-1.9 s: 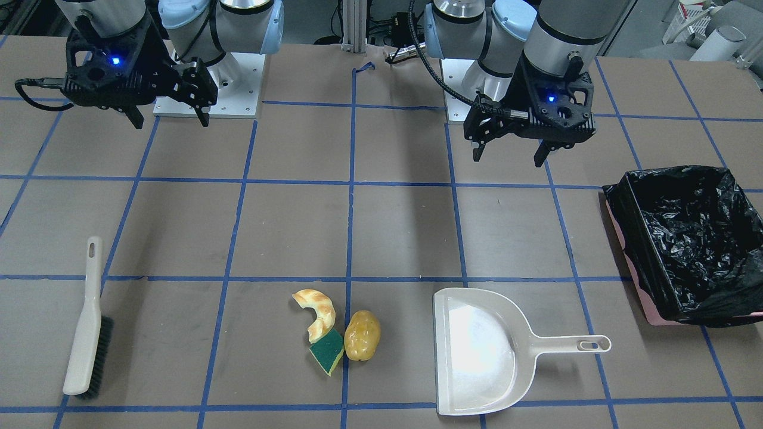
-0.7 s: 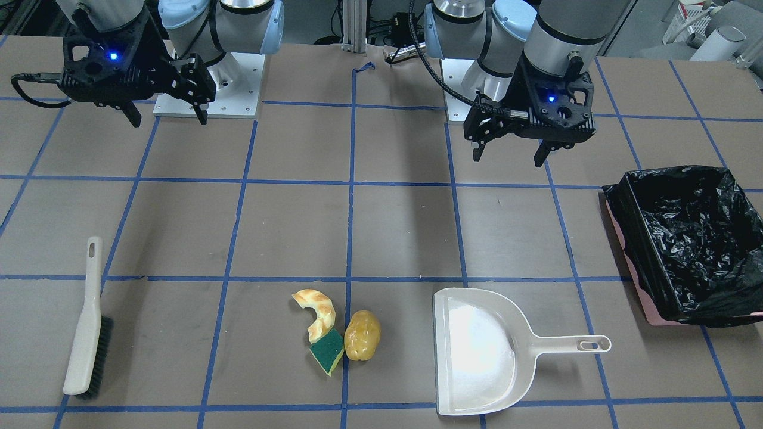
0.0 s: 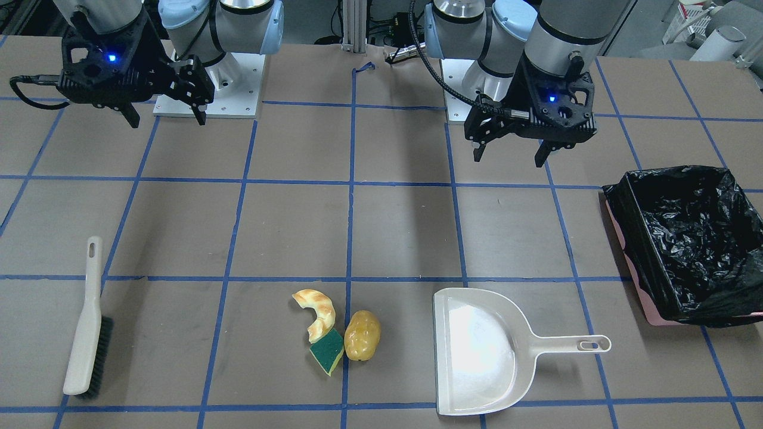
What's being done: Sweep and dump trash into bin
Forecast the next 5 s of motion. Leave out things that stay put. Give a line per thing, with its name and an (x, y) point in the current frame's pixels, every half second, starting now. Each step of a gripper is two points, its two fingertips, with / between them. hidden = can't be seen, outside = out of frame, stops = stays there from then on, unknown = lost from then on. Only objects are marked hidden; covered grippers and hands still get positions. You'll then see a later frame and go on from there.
robot's right gripper: (203, 123)/(142, 125) (202, 124)/(142, 126) (181, 126)/(120, 129) (131, 140)/(74, 143) (103, 182)/(48, 185) (90, 216)/(37, 221) (103, 241)/(54, 247) (114, 249)/(68, 252) (121, 252)/(79, 255) (120, 254)/(83, 257) (111, 257)/(94, 258)

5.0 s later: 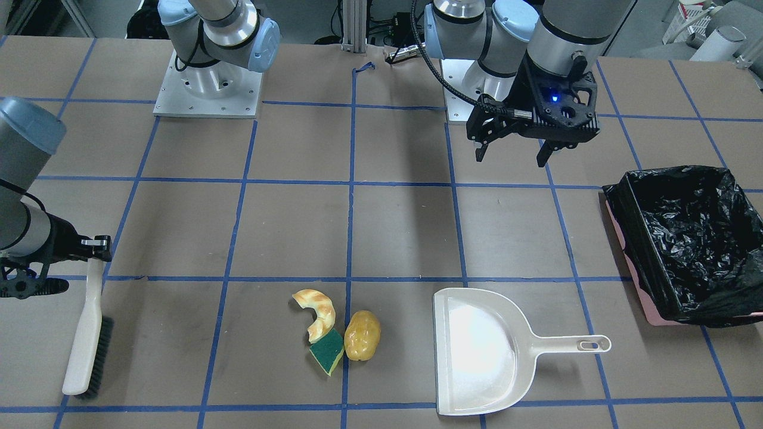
white hand brush: (87, 329) (99, 333) (111, 338) (129, 341) (165, 341) (191, 341) (223, 328) (253, 316) (263, 309) (272, 302) (282, 296)
robot's left gripper: (535, 165)/(479, 160) (533, 166)/(478, 161) (558, 195)/(504, 180) (592, 258)/(550, 221) (584, 325)/(566, 279) (577, 360)/(567, 314) (572, 365)/(563, 319) (571, 359)/(566, 334) (569, 351)/(568, 346) (569, 351)/(568, 347) (572, 363)/(566, 332)
robot's right gripper: (112, 257)/(93, 258) (105, 257)/(92, 258) (114, 263)/(99, 265) (143, 266)/(129, 268) (183, 266)/(169, 267) (215, 265)/(202, 265) (258, 255)/(246, 254) (273, 238)/(260, 238) (278, 229)/(265, 229) (286, 224)/(274, 224) (299, 222)/(287, 221)

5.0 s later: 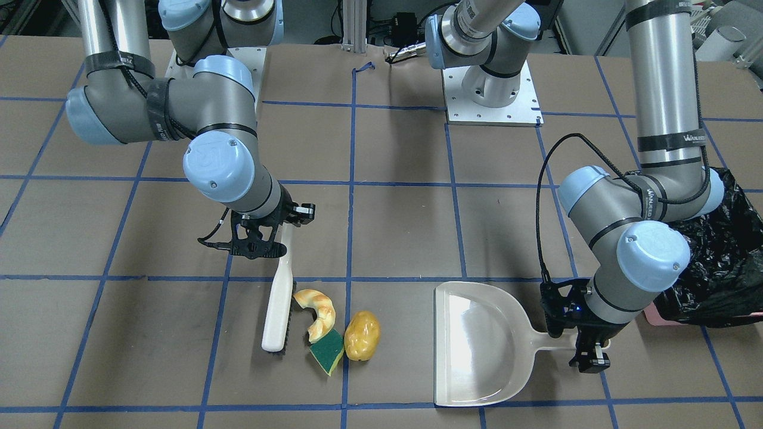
white hand brush: (281, 296) (290, 299) (298, 302) (308, 304) (323, 307) (339, 310) (354, 312) (369, 309) (386, 305) (414, 300) (443, 296)
curved croissant: (317, 312) (322, 315) (327, 317) (333, 321) (346, 326) (359, 331) (372, 335) (382, 333) (394, 330) (412, 326) (430, 322)
green and yellow sponge: (327, 352) (329, 355) (331, 359) (335, 364) (346, 369) (356, 375) (367, 380) (380, 379) (391, 378) (394, 380) (397, 381)
yellow-brown potato: (362, 336) (363, 337) (363, 338) (366, 340) (378, 345) (390, 350) (402, 354) (413, 353) (427, 355) (445, 363) (463, 370)
robot's right gripper: (299, 222)/(287, 221) (311, 222)/(299, 221) (320, 226)/(308, 225) (327, 233)/(316, 232) (349, 241)/(336, 240) (361, 241)/(348, 241) (370, 242)/(358, 241) (384, 240)/(372, 239) (399, 235)/(387, 234) (422, 233)/(410, 233) (452, 230)/(440, 230)

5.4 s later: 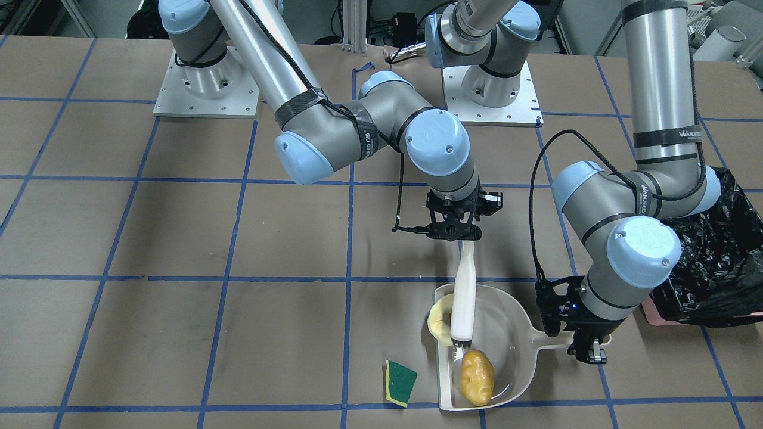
white hand brush: (465, 292) (454, 292) (443, 291) (428, 294) (397, 308) (375, 335) (353, 361) (345, 374) (361, 364) (378, 354) (397, 344)
green and yellow sponge: (399, 383) (399, 383) (399, 383) (399, 383) (399, 383) (399, 383) (399, 383) (400, 382) (404, 381) (407, 380) (415, 378)
robot's right gripper: (477, 216)/(464, 216) (502, 206)/(489, 205) (479, 217)/(466, 215) (450, 217)/(437, 215) (411, 229)/(398, 228) (379, 255)/(366, 255) (354, 275)/(341, 274) (356, 291)/(343, 290) (370, 286)/(357, 284) (392, 277)/(380, 275) (409, 268)/(397, 267)

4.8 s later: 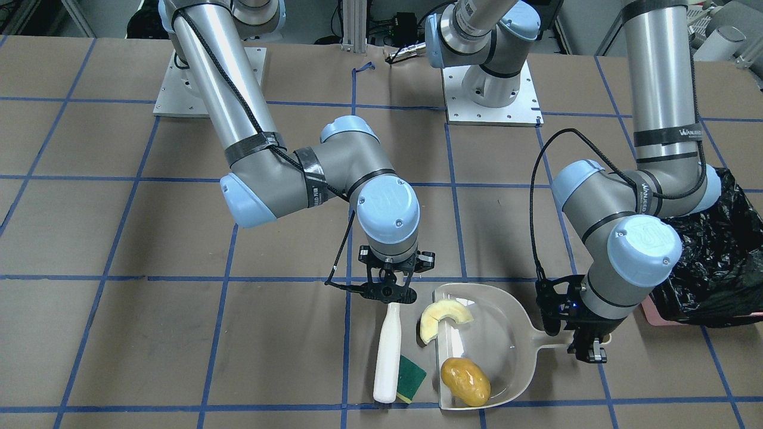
white hand brush: (390, 347) (412, 338) (431, 330) (449, 322) (453, 323) (445, 330) (419, 339) (379, 335) (325, 334) (232, 339) (142, 344)
white dustpan: (495, 346) (495, 346) (495, 346) (495, 346) (495, 346) (495, 346) (495, 345) (494, 345) (503, 339) (538, 319) (575, 298)
curved croissant: (442, 318) (444, 317) (462, 317) (482, 318) (488, 319) (488, 321) (488, 320) (487, 320) (495, 314) (530, 295) (565, 275)
green and yellow sponge: (409, 379) (428, 375) (448, 366) (467, 358) (473, 357) (471, 361) (464, 365) (464, 364) (473, 358) (510, 338) (549, 317)
yellow-brown potato: (466, 381) (468, 380) (485, 371) (504, 360) (511, 357) (511, 357) (511, 357) (511, 357) (520, 351) (557, 332) (597, 312)
robot's left gripper: (571, 352)/(567, 336) (571, 352)/(567, 336) (571, 352)/(567, 336) (571, 352)/(567, 335) (570, 352)/(566, 335) (571, 352)/(567, 336) (571, 352)/(567, 335) (571, 352)/(567, 335) (572, 350)/(568, 334) (596, 344)/(590, 328) (665, 300)/(657, 284)
robot's right gripper: (404, 271)/(391, 269) (421, 263)/(409, 263) (441, 255)/(430, 254) (463, 248)/(451, 247) (476, 244)/(464, 243) (463, 254)/(450, 253) (446, 263)/(433, 261) (414, 253)/(401, 251) (348, 247)/(334, 246) (257, 259)/(242, 258) (177, 262)/(163, 261)

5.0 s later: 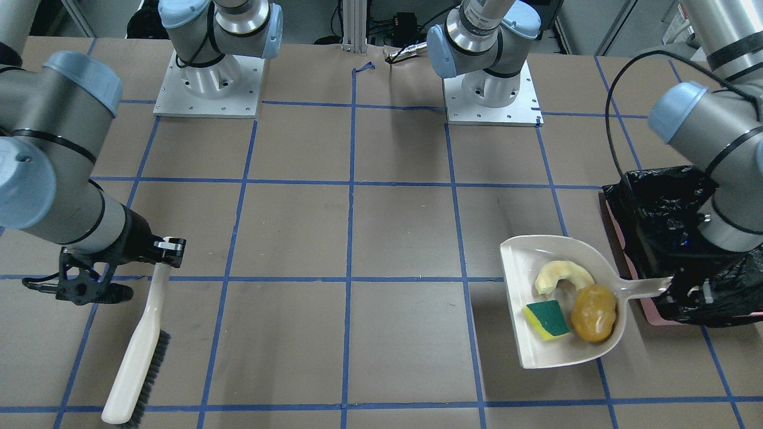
white hand brush: (143, 344) (113, 336) (85, 329) (85, 329) (85, 329) (86, 329) stops
white dustpan: (572, 299) (645, 261) (715, 225) (743, 221) (760, 219) (751, 224) (715, 246) (655, 282) (555, 343) (516, 356) (504, 348)
curved croissant: (563, 276) (635, 238) (705, 203) (722, 208) (710, 222) (669, 242) hidden hidden hidden hidden hidden
green and yellow sponge: (546, 318) (625, 279) (699, 242) hidden hidden (674, 263) hidden hidden hidden hidden hidden
yellow-brown potato: (594, 313) (670, 273) (740, 236) (718, 251) (698, 272) (688, 292) hidden hidden hidden hidden hidden
robot's left gripper: (661, 302)/(654, 286) (751, 250)/(741, 235) outside outside outside outside outside (744, 290)/(736, 272) (635, 357)/(629, 338) (581, 377)/(577, 359) (566, 359)/(564, 342)
robot's right gripper: (180, 262)/(165, 261) (131, 253)/(117, 253) (110, 252)/(96, 252) (109, 256)/(96, 257) (111, 257)/(97, 258) (111, 257)/(98, 258) (113, 258)/(100, 258) (114, 258)/(99, 259) (124, 257)/(77, 257) (109, 238)/(58, 239) (107, 217)/(52, 216)

